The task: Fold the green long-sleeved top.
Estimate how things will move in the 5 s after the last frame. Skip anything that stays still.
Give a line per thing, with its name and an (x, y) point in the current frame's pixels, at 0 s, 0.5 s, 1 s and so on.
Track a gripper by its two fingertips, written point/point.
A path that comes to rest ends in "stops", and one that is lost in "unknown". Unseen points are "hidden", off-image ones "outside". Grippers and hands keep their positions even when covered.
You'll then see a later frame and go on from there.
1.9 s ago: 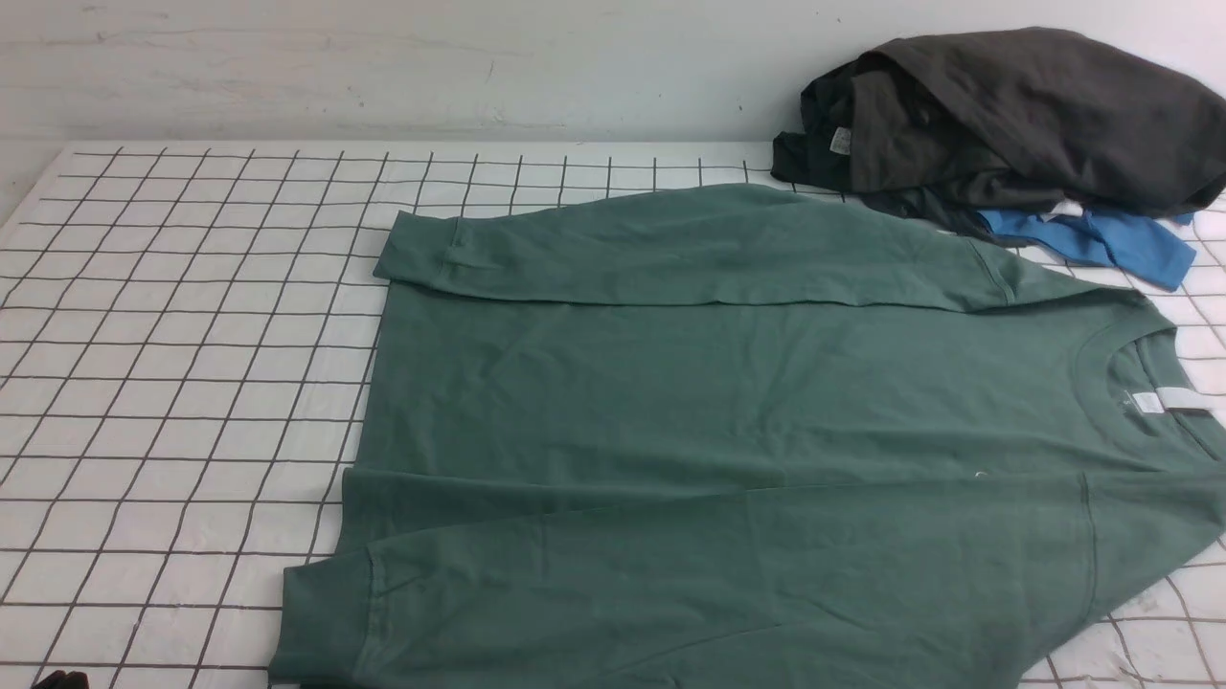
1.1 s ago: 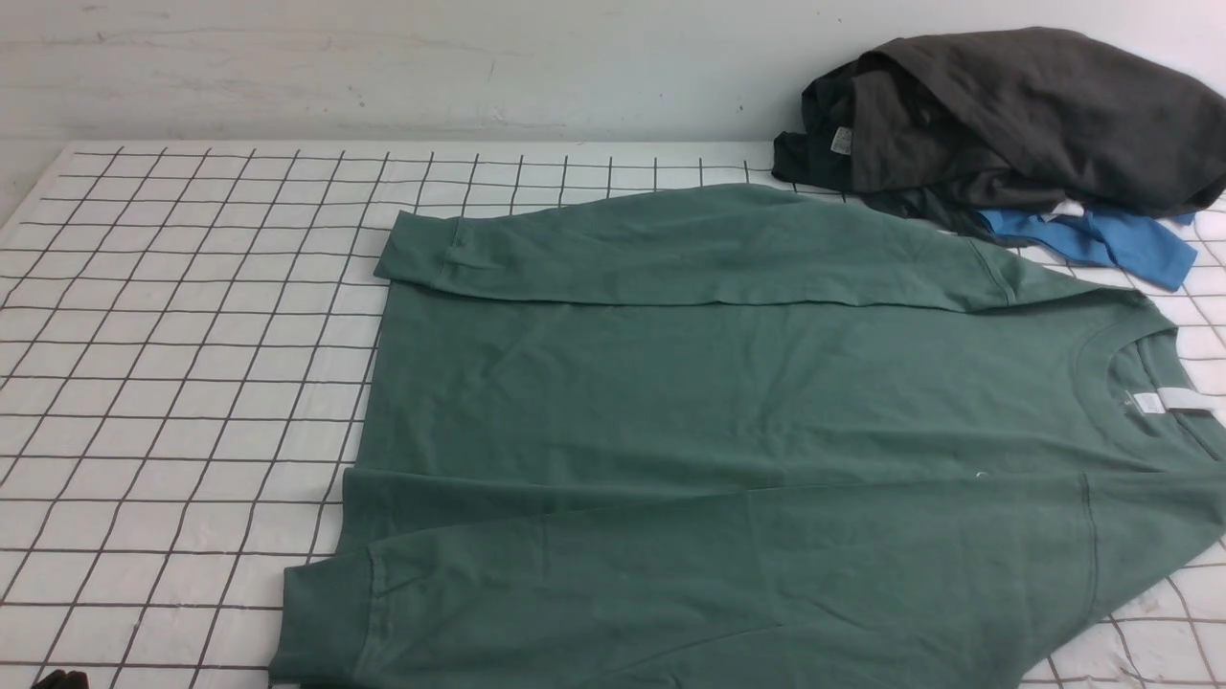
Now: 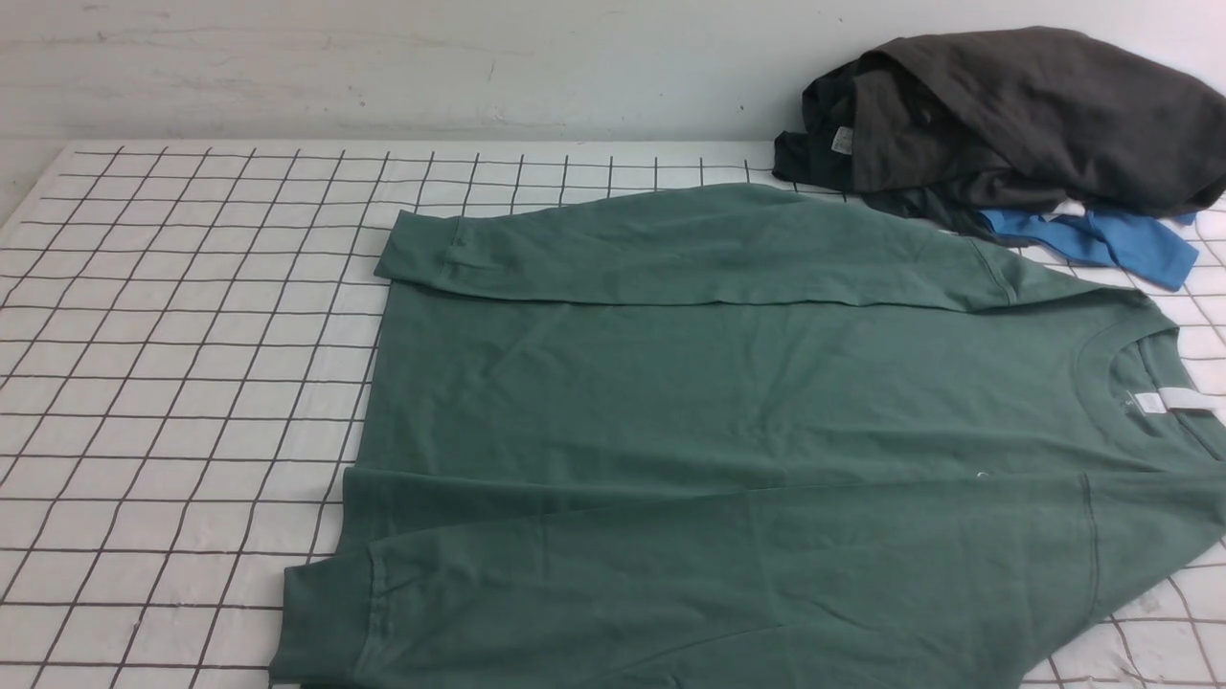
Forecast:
robot's left gripper: outside (69, 298)/(69, 298) (233, 549)/(302, 552) (302, 576)/(314, 577) (344, 307)/(344, 307) (385, 249)/(396, 252) (348, 230)/(390, 231) (397, 255)/(398, 256) (361, 115)/(361, 116) (356, 375)/(357, 375) (319, 350)/(349, 364)
robot's right gripper: outside outside (1056, 532)/(1056, 532) (1009, 543)/(1009, 543) (1007, 541)/(1007, 541) (1005, 530)/(1005, 529) (998, 528)/(998, 527) (997, 520)/(998, 520) (998, 511)/(999, 511) (1005, 461)/(1005, 461) (1005, 462)/(1005, 462)

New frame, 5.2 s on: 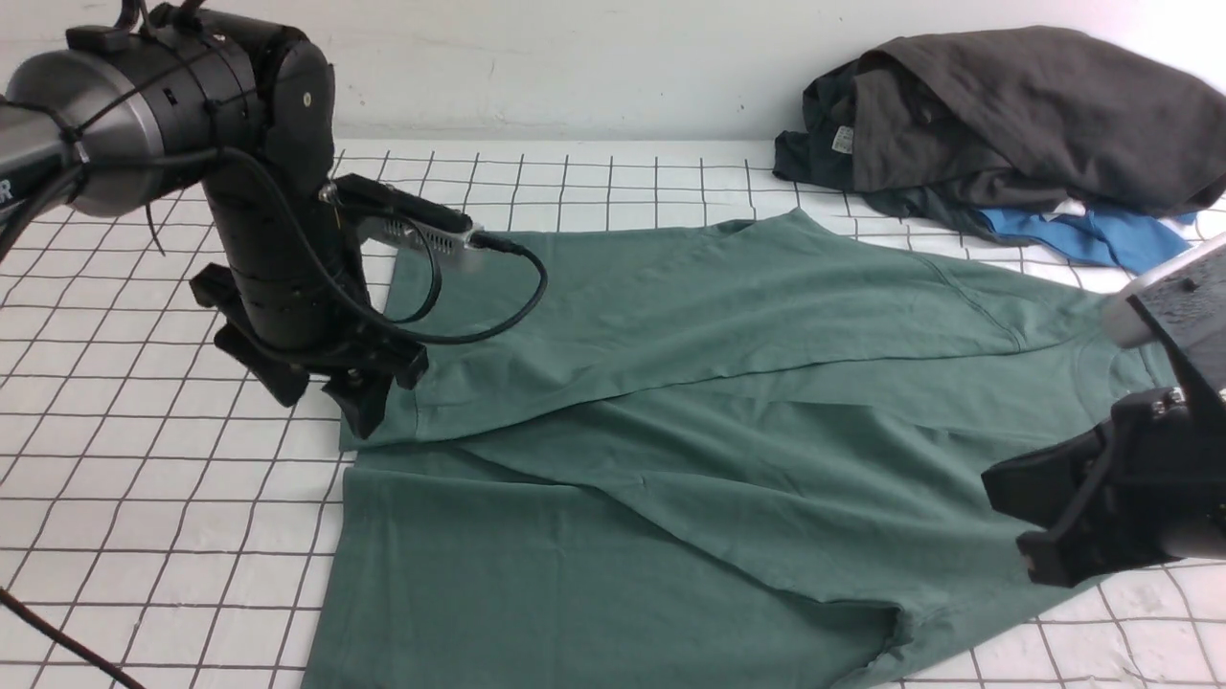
green long-sleeved top: (739, 450) (739, 450) (739, 450) (739, 450) (739, 450) (739, 437) (736, 435) (734, 400) (731, 357) (730, 331) (730, 331)
robot's left gripper: (306, 404)/(368, 431) (344, 676)/outside (354, 679)/(354, 680) (349, 678)/outside outside (247, 585)/(248, 587) (240, 576)/(241, 578) (210, 494)/(212, 496) (366, 98)/(374, 102) (410, 163)/(454, 177) (484, 222)/(488, 223)
robot's right gripper: (1001, 484)/(1001, 484) (989, 508)/(989, 508) (985, 517)/(985, 517) (990, 476)/(997, 465) (951, 462)/(959, 450) (1009, 624)/(1020, 564) (1070, 634)/(1080, 571) (1100, 488)/(1100, 486) (1005, 235)/(1007, 233) (919, 261)/(945, 251) (788, 266)/(788, 266)

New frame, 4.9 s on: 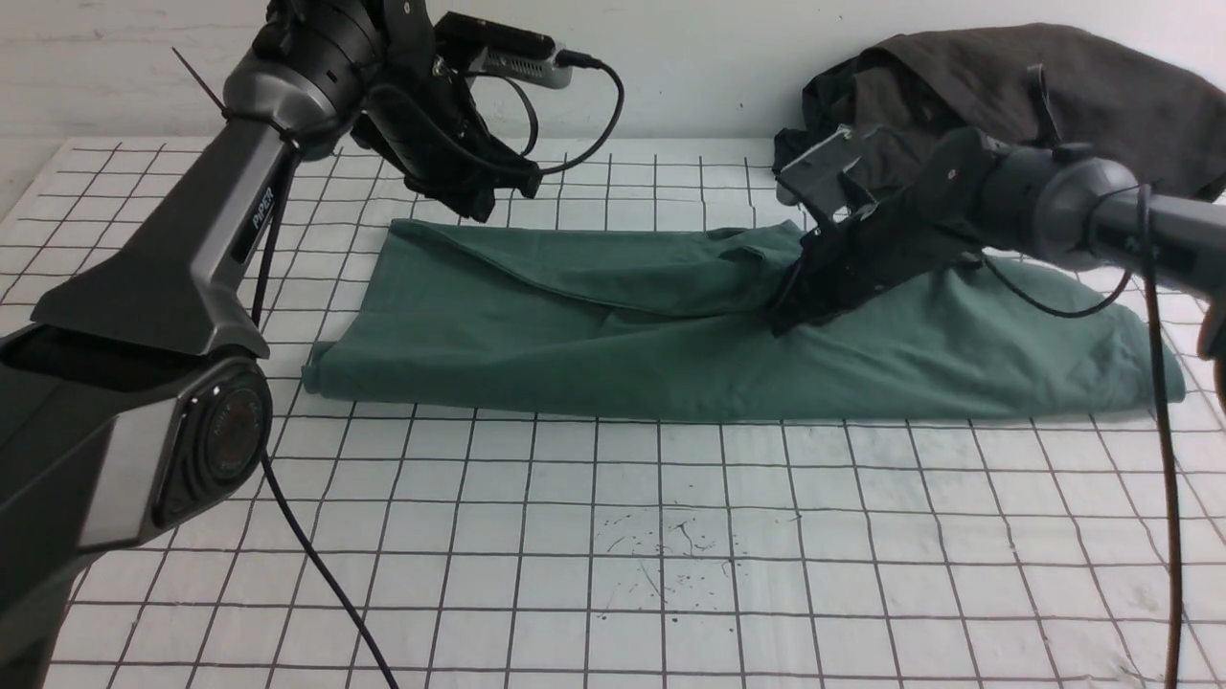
green long-sleeved top: (730, 331) (730, 331) (730, 330) (730, 328) (730, 327) (730, 327) (775, 318) (763, 319) (690, 331) stops
robot's left gripper: (479, 207)/(488, 210) (493, 238)/(493, 238) (507, 233)/(507, 233) (477, 143)/(477, 143) (210, 289)/(210, 289) (161, 535)/(161, 535) (143, 539)/(143, 539) (202, 512)/(203, 512) (211, 518)/(211, 518) (218, 497)/(218, 497) (122, 420)/(122, 420)
robot's right gripper: (779, 316)/(779, 316) (767, 235)/(767, 235) (746, 217)/(746, 217) (779, 222)/(780, 222) (1159, 264)/(1175, 265) (1106, 382)/(1171, 396) outside (792, 140)/(799, 142) (522, 224)/(548, 231) (512, 311)/(517, 310) (559, 210)/(559, 209)

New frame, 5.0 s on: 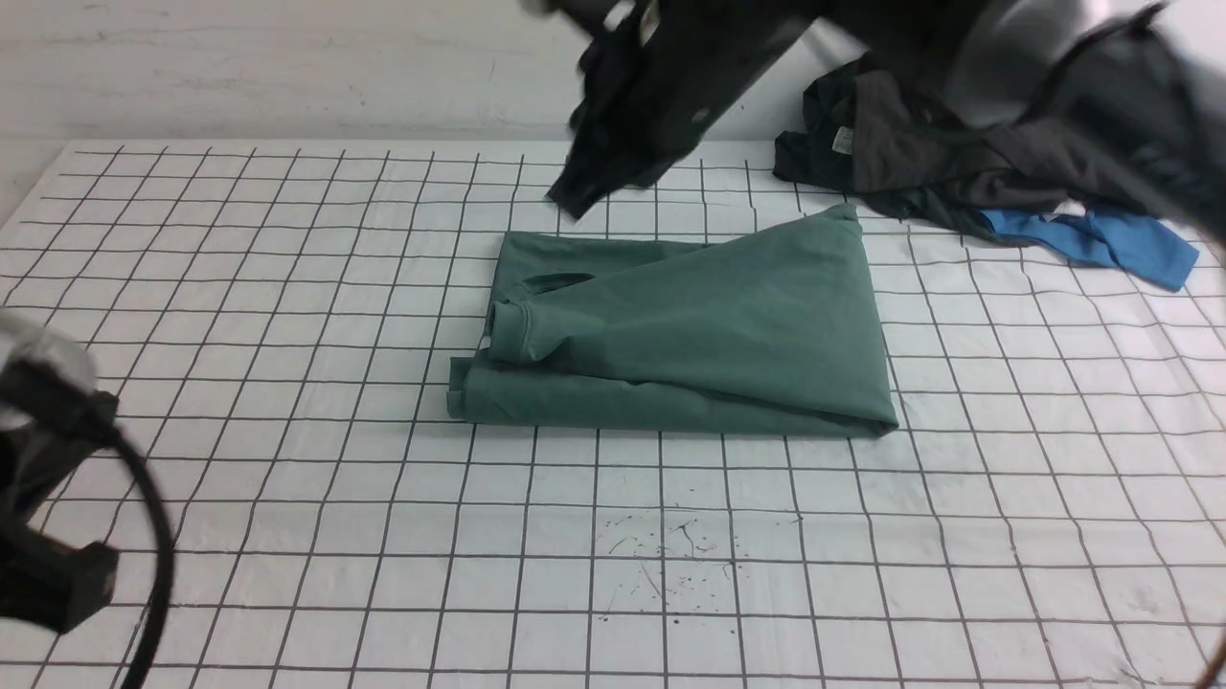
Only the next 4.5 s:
robot's left gripper: (101, 416)/(101, 416) outside outside outside outside outside outside outside outside outside
robot's right gripper: (601, 163)/(601, 163) (1023, 137)/(1024, 136) (1092, 511)/(1092, 511) outside outside outside stops

